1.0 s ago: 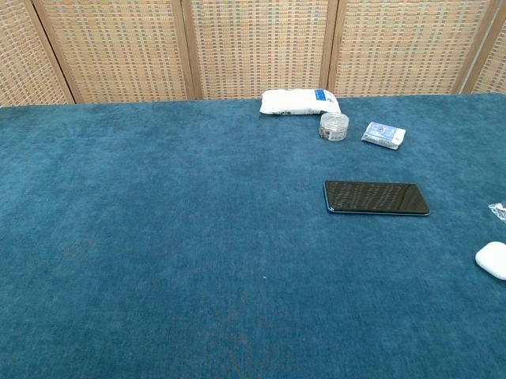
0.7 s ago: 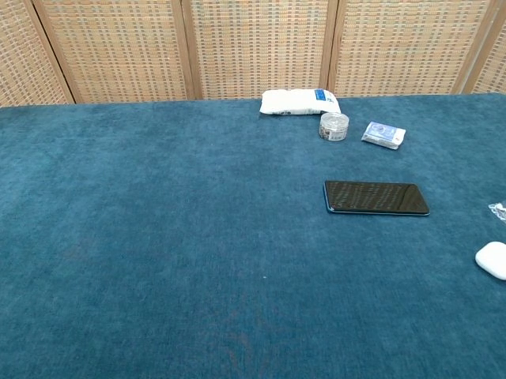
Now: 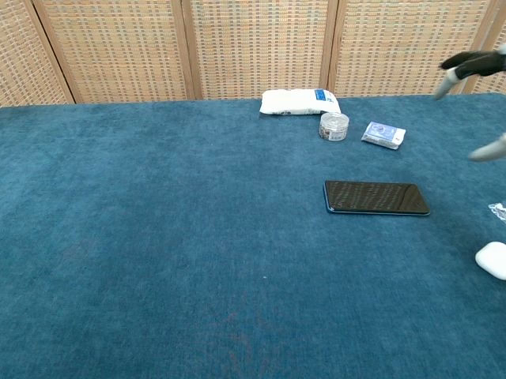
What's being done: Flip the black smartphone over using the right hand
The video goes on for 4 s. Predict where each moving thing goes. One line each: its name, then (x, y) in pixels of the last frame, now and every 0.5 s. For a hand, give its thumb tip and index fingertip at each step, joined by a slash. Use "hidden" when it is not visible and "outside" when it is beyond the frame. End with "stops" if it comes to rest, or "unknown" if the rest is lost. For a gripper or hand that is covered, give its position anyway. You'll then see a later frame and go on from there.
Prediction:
black smartphone with light blue back: (376, 197) (376, 197) (376, 197) (376, 198) (375, 198) (364, 192) (342, 172) (350, 163) (381, 188)
five-fingered robot hand: (470, 157)/(436, 98) (366, 192)/(349, 148) (342, 212)/(331, 172) (340, 215)/(332, 177) (343, 219)/(335, 183) (335, 211)/(325, 174) (322, 179)/(315, 140) (357, 155)/(352, 114) (454, 156)/(435, 106)

